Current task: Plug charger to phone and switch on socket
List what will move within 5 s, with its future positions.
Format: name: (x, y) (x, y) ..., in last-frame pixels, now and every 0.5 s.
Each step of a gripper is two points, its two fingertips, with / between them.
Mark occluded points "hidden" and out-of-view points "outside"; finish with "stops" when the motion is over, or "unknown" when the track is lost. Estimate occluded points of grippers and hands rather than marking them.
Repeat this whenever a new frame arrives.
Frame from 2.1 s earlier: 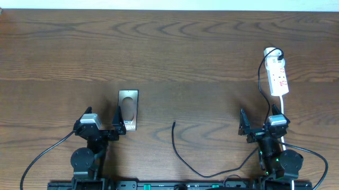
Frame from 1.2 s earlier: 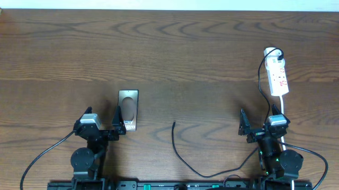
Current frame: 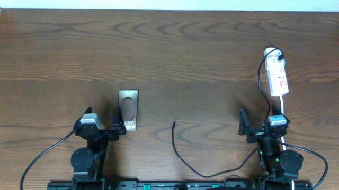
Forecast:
robot's left gripper: (92, 108)/(119, 108) (92, 108)/(119, 108) (92, 108)/(119, 108) (92, 108)/(119, 108) (91, 106)/(118, 105) (89, 83)/(118, 80) (102, 89)/(116, 87) (96, 90)/(123, 86) (98, 93)/(126, 92) (105, 100)/(130, 99) (108, 103)/(132, 103)

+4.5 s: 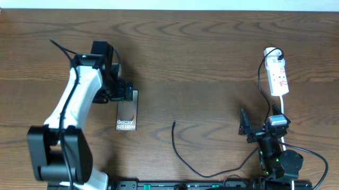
robot's left gripper: (105, 100)/(130, 99) (108, 103)/(132, 103) (112, 104)/(136, 105) (114, 106)/(138, 108) (115, 108)/(139, 111) stops

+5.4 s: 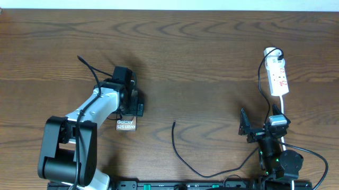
Galaxy smartphone: (127, 110) (127, 110) (127, 110) (127, 110) (127, 110) (127, 110) (126, 109) (126, 107) (132, 107) (154, 104) (169, 94)
robot's left gripper: (116, 109)/(139, 111) (117, 109)/(138, 111) (118, 110)/(138, 111) (118, 110)/(137, 111) (119, 110)/(137, 111) (119, 110)/(137, 111) (118, 111)/(136, 112) (118, 106)/(136, 108) (123, 107)/(141, 108) (148, 107)/(163, 105) (168, 93)/(176, 84)

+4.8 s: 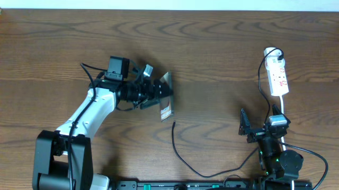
Galaxy smartphone: (166, 97) (172, 90) (176, 86) (176, 86) (176, 86) (176, 86) (175, 86) (175, 86) (175, 86) (175, 86) (173, 83)
robot's left gripper: (161, 100)/(172, 93) (172, 91)/(177, 76) (174, 93)/(177, 74) (174, 94)/(177, 74) (174, 95)/(177, 74) (173, 94)/(176, 73) (173, 94)/(176, 73) (173, 94)/(176, 73) (173, 94)/(176, 73) (173, 94)/(176, 73) (173, 91)/(175, 70)

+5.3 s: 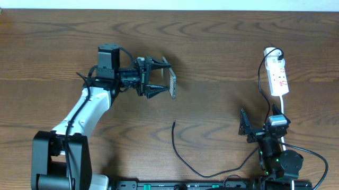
Galaxy smartphone: (169, 78) (158, 70) (150, 66) (145, 64) (145, 64) (149, 67) (153, 69) (157, 71) (161, 73) stops
robot's left gripper: (167, 85)/(170, 66) (155, 77)/(159, 60) (148, 73)/(151, 57) (143, 71)/(146, 55) (141, 73)/(144, 56) (140, 74)/(144, 57) (148, 77)/(152, 59) (151, 78)/(153, 60) (159, 81)/(162, 63) (162, 82)/(165, 63) (162, 82)/(165, 63)
robot's right gripper: (242, 110)/(271, 106) (243, 110)/(271, 106) (243, 109)/(271, 104) (239, 88)/(263, 81) (203, 66)/(208, 57) (176, 77)/(181, 68) (159, 75)/(172, 69) (155, 76)/(172, 71) (156, 75)/(171, 70) (156, 76)/(166, 73) (161, 75)/(164, 74)

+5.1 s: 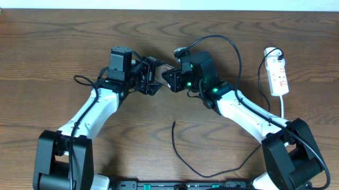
Galaxy smartphone: (164, 74) (164, 74) (179, 65) (181, 60) (168, 59) (156, 58) (152, 60) (152, 60) (148, 60) (132, 58) (105, 65)
robot's left gripper: (162, 82)/(165, 63) (161, 83)/(165, 61) (167, 79)/(171, 57) (157, 74)/(157, 51) (151, 71)/(151, 49) (147, 62)/(146, 40) (146, 59)/(145, 43) (146, 51)/(146, 50) (145, 51)/(145, 50) (121, 47)/(121, 46) (89, 54)/(89, 53)
robot's right gripper: (162, 75)/(164, 74) (164, 75)/(164, 75) (184, 63)/(185, 63) (181, 59)/(181, 59) (160, 58)/(160, 59) (160, 59)/(160, 59) (155, 61)/(155, 61) (155, 61)/(155, 61) (155, 56)/(155, 65) (156, 48)/(158, 70) (154, 72)/(167, 85)

